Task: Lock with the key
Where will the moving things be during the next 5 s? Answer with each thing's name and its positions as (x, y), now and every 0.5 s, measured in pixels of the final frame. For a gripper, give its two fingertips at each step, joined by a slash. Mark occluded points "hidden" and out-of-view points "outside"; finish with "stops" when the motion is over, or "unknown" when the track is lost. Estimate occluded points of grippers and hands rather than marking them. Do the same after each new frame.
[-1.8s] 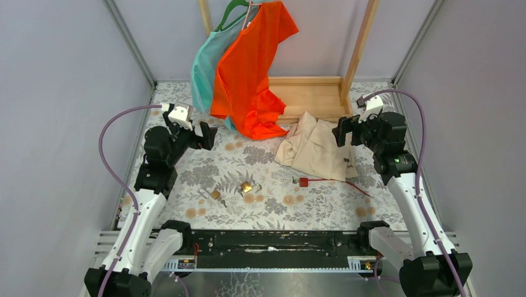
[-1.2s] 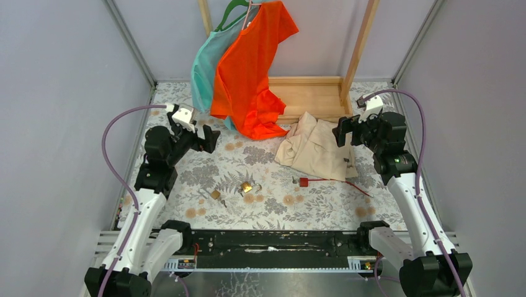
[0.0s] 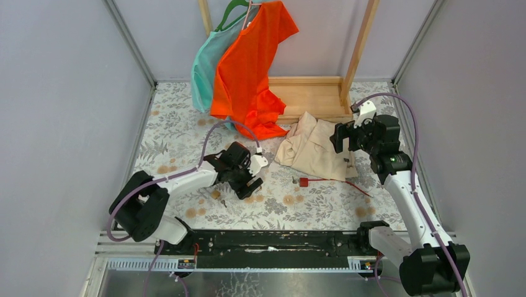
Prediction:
robot's left gripper: (242, 180)/(251, 196) (245, 184)/(249, 192) (248, 179)/(251, 186) (261, 148)/(264, 157) (259, 147)/(263, 156) (260, 147)/(263, 156) (259, 149)/(263, 158) (261, 150)/(264, 159) (265, 138)/(270, 163) (274, 144)/(277, 163) (278, 153)/(279, 158)
robot's right gripper: (331, 137)/(352, 129) (330, 139)/(352, 130) (321, 144)/(339, 133) (288, 152)/(296, 139) (274, 155)/(278, 148) (271, 156)/(273, 153) (270, 154)/(271, 153) (271, 155)/(271, 155) (280, 145)/(280, 145) (284, 148)/(284, 148) (285, 148)/(285, 148)

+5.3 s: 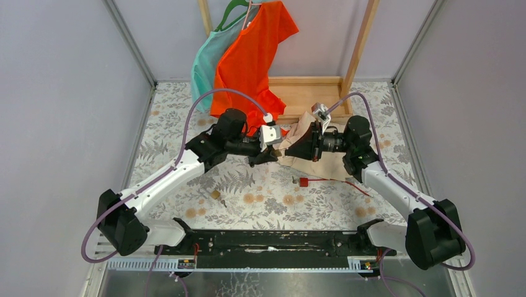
large brass padlock: (279, 153) (279, 158) (279, 161) (279, 161) (277, 164) (276, 164) (274, 165) (272, 165) (270, 167) (271, 166) (274, 162)
robot's left gripper: (279, 157)/(279, 159) (280, 163)/(280, 165) (280, 167)/(280, 169) (279, 167)/(279, 169) (279, 171)/(279, 172) (278, 170)/(278, 171) (275, 172)/(275, 174) (273, 172)/(273, 174) (270, 173)/(270, 175) (270, 172)/(270, 174) (274, 159)/(274, 175)
robot's right gripper: (286, 151)/(286, 151) (287, 156)/(287, 156) (285, 159)/(285, 159) (283, 159)/(283, 159) (282, 163)/(282, 162) (281, 162)/(281, 162) (277, 165)/(277, 164) (275, 164)/(275, 164) (271, 166)/(271, 165) (274, 166)/(274, 166) (279, 161)/(279, 160)

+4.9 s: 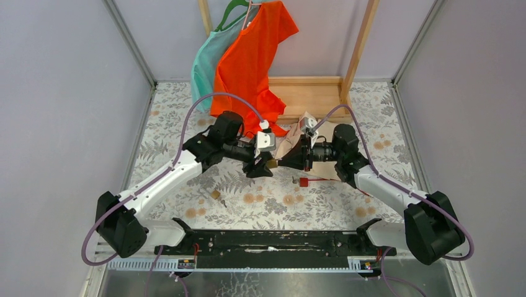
large brass padlock: (273, 163) (279, 157) (281, 157) (282, 157) (287, 154) (274, 162) (253, 170) hidden hidden hidden hidden
robot's left gripper: (274, 161)/(274, 175) (268, 152)/(270, 166) (275, 156)/(276, 163) (277, 159)/(277, 161) (271, 155)/(272, 158) (254, 170)/(254, 172) (243, 182)/(243, 184) (242, 185)/(243, 187) (245, 188)/(245, 190) (252, 189)/(252, 191) (250, 179)/(252, 191)
robot's right gripper: (278, 162)/(278, 161) (287, 154)/(287, 153) (288, 156)/(288, 155) (288, 156)/(288, 156) (294, 152)/(294, 151) (279, 161)/(280, 160) (253, 167)/(253, 167) (247, 169)/(249, 168) (255, 166)/(262, 160) (286, 146)/(298, 133) (294, 154)/(307, 139)

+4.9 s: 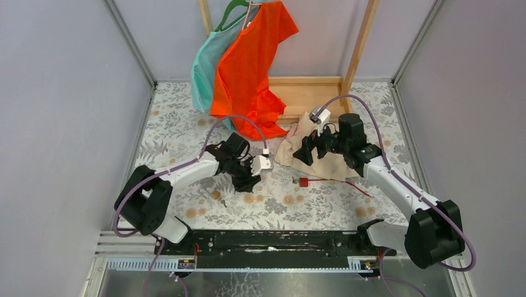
small long-shackle brass padlock: (214, 194) (214, 194) hidden (215, 194) (217, 194) (218, 194) (219, 194) (219, 193) (230, 185) (256, 171) (264, 172)
robot's left gripper: (251, 182)/(253, 192) (234, 173)/(238, 190) (212, 186)/(215, 203) (210, 190)/(211, 199) (215, 195)/(216, 198) (213, 190)/(216, 198) (214, 194)/(215, 197) (214, 196)/(214, 196) (227, 187)/(227, 187) (255, 171)/(255, 171) (262, 175)/(262, 175)
robot's right gripper: (294, 154)/(307, 139) (299, 150)/(312, 135) (299, 152)/(310, 137) (298, 154)/(309, 138) (297, 154)/(308, 139) (297, 154)/(308, 139) (297, 155)/(308, 139) (297, 155)/(308, 139) (294, 159)/(302, 145) (276, 175)/(277, 159) (269, 178)/(267, 164)

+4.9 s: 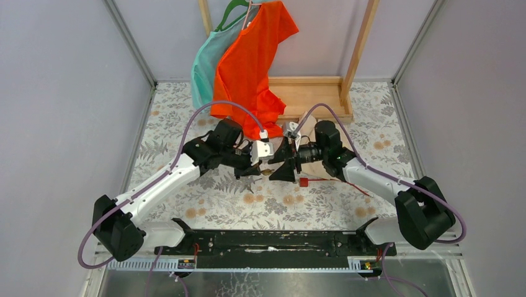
small long-shackle brass padlock: (264, 172) (264, 173) (264, 172) (280, 156) (290, 144) (290, 145) (291, 147) stops
robot's left gripper: (262, 174)/(262, 174) (263, 176)/(263, 176) (263, 174)/(263, 175) (260, 162)/(263, 178) (271, 137)/(275, 154) (279, 147)/(280, 154) (282, 151)/(282, 152) stops
robot's right gripper: (269, 177)/(268, 162) (266, 177)/(266, 172) (267, 174)/(267, 173) (286, 156)/(286, 154) (297, 144)/(297, 143) (297, 146)/(297, 144) (297, 147)/(297, 146) stops

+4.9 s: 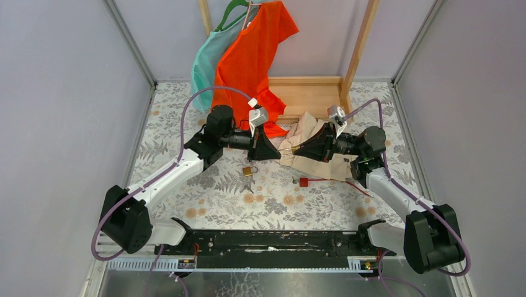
small long-shackle brass padlock: (289, 150) (288, 149) (287, 153) (285, 156) (284, 158) (283, 159) (283, 161) (284, 160) (284, 157) stops
robot's left gripper: (283, 156)/(283, 156) (283, 155)/(283, 155) (280, 158)/(280, 158) (278, 160)/(278, 160) (279, 162)/(279, 162) (278, 162)/(278, 163) (279, 154)/(280, 166) (282, 161)/(282, 165) (282, 163)/(282, 163) stops
robot's right gripper: (294, 150)/(294, 149) (293, 150)/(293, 148) (291, 155)/(291, 154) (289, 158)/(288, 157) (287, 160)/(287, 158) (287, 161)/(287, 160) (287, 164)/(287, 163) (286, 161)/(286, 160) (291, 162)/(292, 148) (293, 161)/(294, 149) (292, 155)/(293, 148)

